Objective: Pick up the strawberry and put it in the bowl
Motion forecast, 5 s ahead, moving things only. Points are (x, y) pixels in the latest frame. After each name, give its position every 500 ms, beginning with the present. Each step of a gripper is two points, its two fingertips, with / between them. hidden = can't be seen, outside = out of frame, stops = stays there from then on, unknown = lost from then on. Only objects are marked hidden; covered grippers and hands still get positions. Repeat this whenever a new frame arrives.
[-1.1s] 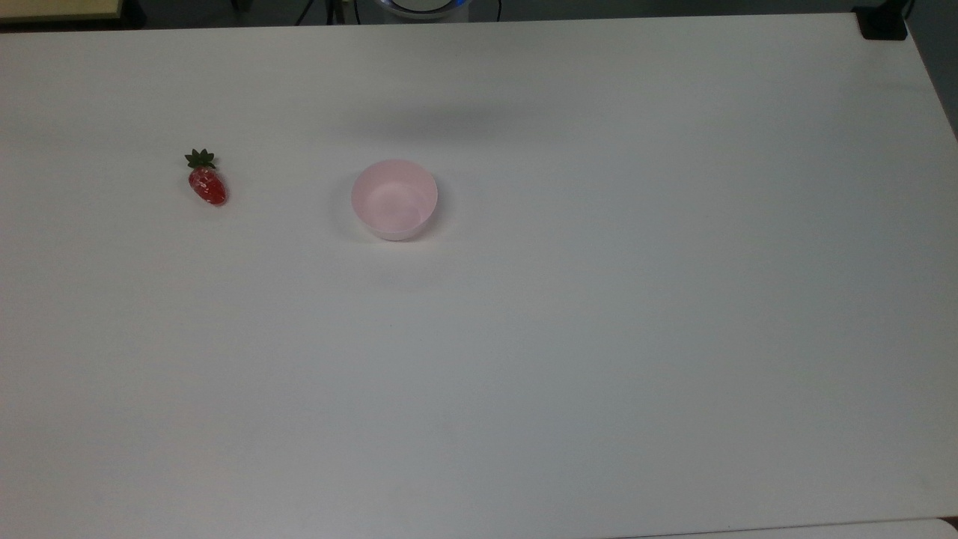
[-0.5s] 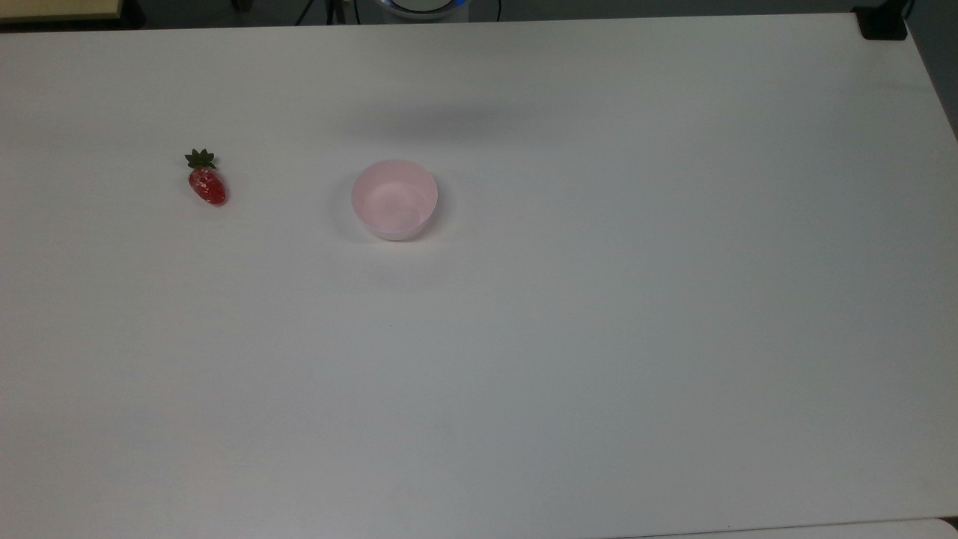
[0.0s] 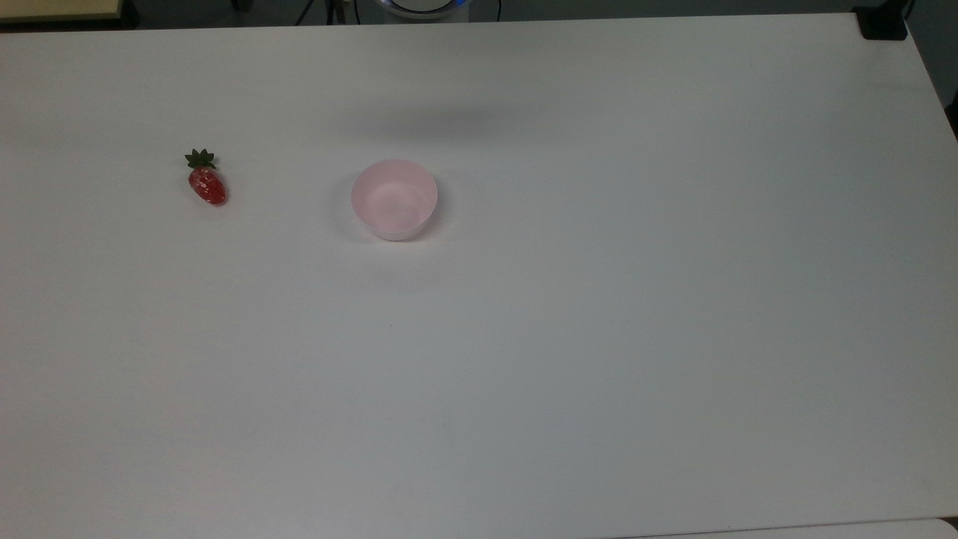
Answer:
red toy strawberry: (207, 178) (207, 178) (207, 178) (207, 178) (207, 178) (207, 178) (207, 179) (213, 181) (269, 172) (360, 179) (400, 197)
black two-finger gripper: outside outside outside outside (154, 141)/(230, 122) (162, 189)/(229, 171) (176, 193)/(227, 179) (192, 192)/(230, 182) (249, 183)/(285, 172) (341, 191)/(375, 179) (370, 208)/(420, 194)

